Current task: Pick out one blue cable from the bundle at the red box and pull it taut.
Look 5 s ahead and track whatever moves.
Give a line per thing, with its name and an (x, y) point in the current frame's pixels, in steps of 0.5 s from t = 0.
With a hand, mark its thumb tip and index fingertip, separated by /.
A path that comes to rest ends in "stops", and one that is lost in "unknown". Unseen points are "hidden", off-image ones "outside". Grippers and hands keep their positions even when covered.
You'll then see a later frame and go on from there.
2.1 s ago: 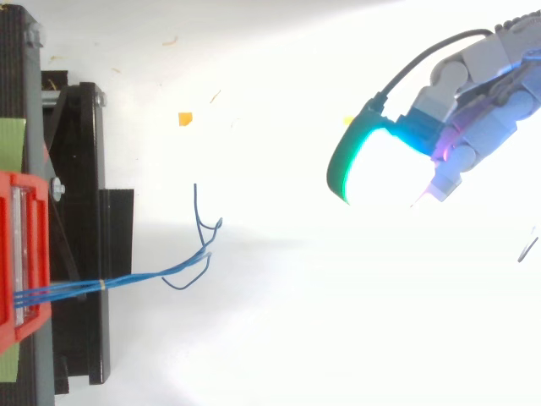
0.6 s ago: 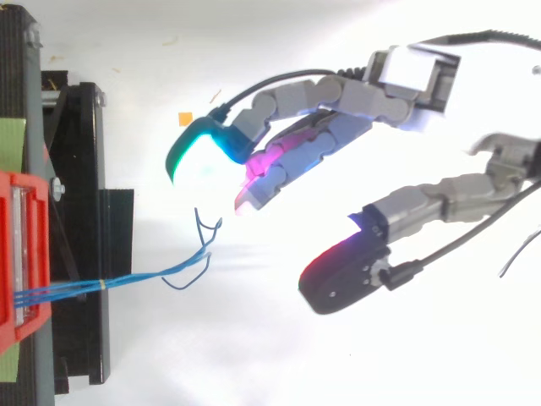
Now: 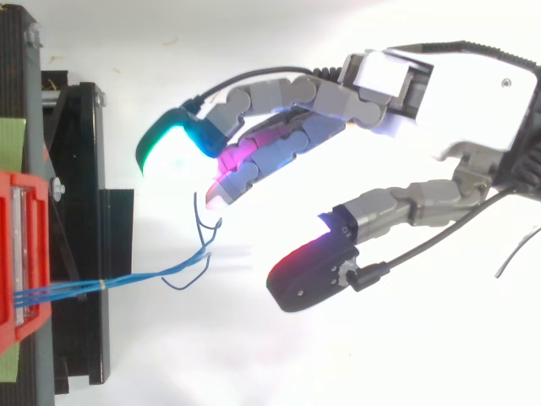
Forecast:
blue cable: (139, 274) (139, 274) (139, 274) (139, 274) (139, 274) (140, 277) (143, 287) (148, 293) (153, 294) (148, 297) (140, 299)
blue cable: (145, 276) (145, 276) (145, 276) (145, 276) (145, 276) (146, 279) (149, 287) (154, 294) (158, 296) (154, 299) (147, 301)
blue cable: (142, 277) (142, 277) (142, 277) (142, 277) (142, 277) (143, 280) (145, 289) (149, 296) (153, 299) (149, 301) (142, 303)
robot hand: (264, 281)/(161, 186) (172, 266)/(100, 191) (164, 295)/(96, 230) (157, 319)/(93, 263) (150, 330)/(92, 281) (141, 336)/(91, 294) (134, 340)/(96, 309) (131, 337)/(106, 316) (132, 337)/(112, 316) (126, 327)/(110, 320) (118, 320)/(104, 324)

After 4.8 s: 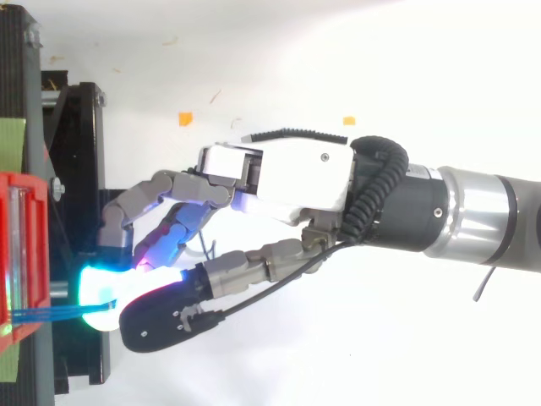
blue cable: (139, 299) (141, 299) (138, 320) (149, 339) (151, 335) (154, 333) (161, 327) stops
blue cable: (146, 301) (148, 301) (144, 325) (154, 346) (156, 342) (159, 340) (166, 330) (169, 330) stops
blue cable: (141, 303) (143, 303) (139, 326) (149, 346) (151, 342) (154, 340) (159, 331) stops
robot hand: (118, 320)/(102, 324) (118, 320)/(107, 324) (118, 350)/(100, 346) (136, 377)/(111, 363) (142, 370)/(118, 359) (149, 366)/(125, 357) (157, 354)/(139, 350) (164, 355)/(149, 348) (179, 374)/(150, 348) (180, 374)/(153, 351) (189, 377)/(159, 350)

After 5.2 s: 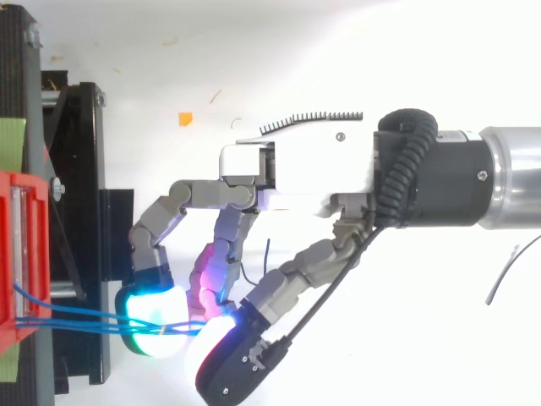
blue cable: (164, 326) (166, 325) (167, 325) (167, 323) (167, 322) (167, 321) (168, 320) (169, 319) (170, 318) stops
blue cable: (172, 331) (172, 330) (173, 330) (172, 334) (171, 339) (172, 339) (173, 337) (173, 335) (174, 339) (174, 345) (177, 348)
blue cable: (164, 331) (166, 331) (166, 331) (165, 335) (164, 338) (165, 338) (165, 336) (166, 335) (166, 337) (166, 343) (167, 346)
robot hand: (193, 379)/(161, 350) (188, 376)/(162, 349) (175, 361)/(166, 349) (186, 368)/(169, 348) (198, 374)/(173, 347) (197, 370)/(174, 346) (193, 363)/(175, 344) (188, 358)/(176, 343) (192, 361)/(179, 342) (204, 370)/(181, 342) (217, 379)/(182, 341)

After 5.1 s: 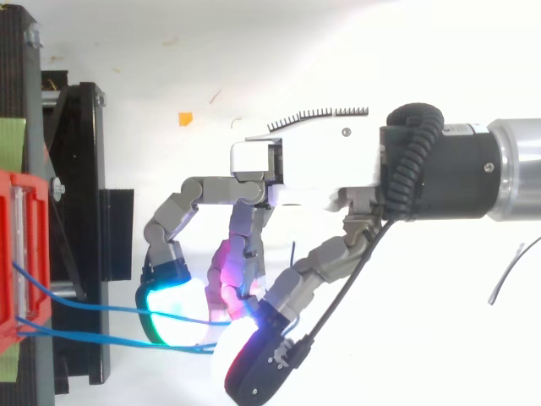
blue cable: (174, 317) (172, 317) (174, 319) (175, 318) (176, 317) (177, 317) (183, 313) (189, 308) (192, 313) (189, 333) (188, 348)
blue cable: (178, 348) (174, 348) (169, 349) (167, 349) (167, 348) (167, 348) (168, 345) (169, 341) stops
blue cable: (167, 346) (166, 345) (153, 334) (150, 330) (149, 328) (149, 326) (149, 324) stops
robot hand: (220, 381)/(183, 341) (205, 368)/(183, 342) (223, 376)/(183, 344) (216, 370)/(185, 343) (204, 359)/(186, 342) (191, 349)/(187, 341) (211, 341)/(212, 335) (239, 334)/(242, 328) (256, 338)/(258, 332) (256, 360)/(253, 349) (260, 374)/(256, 357)

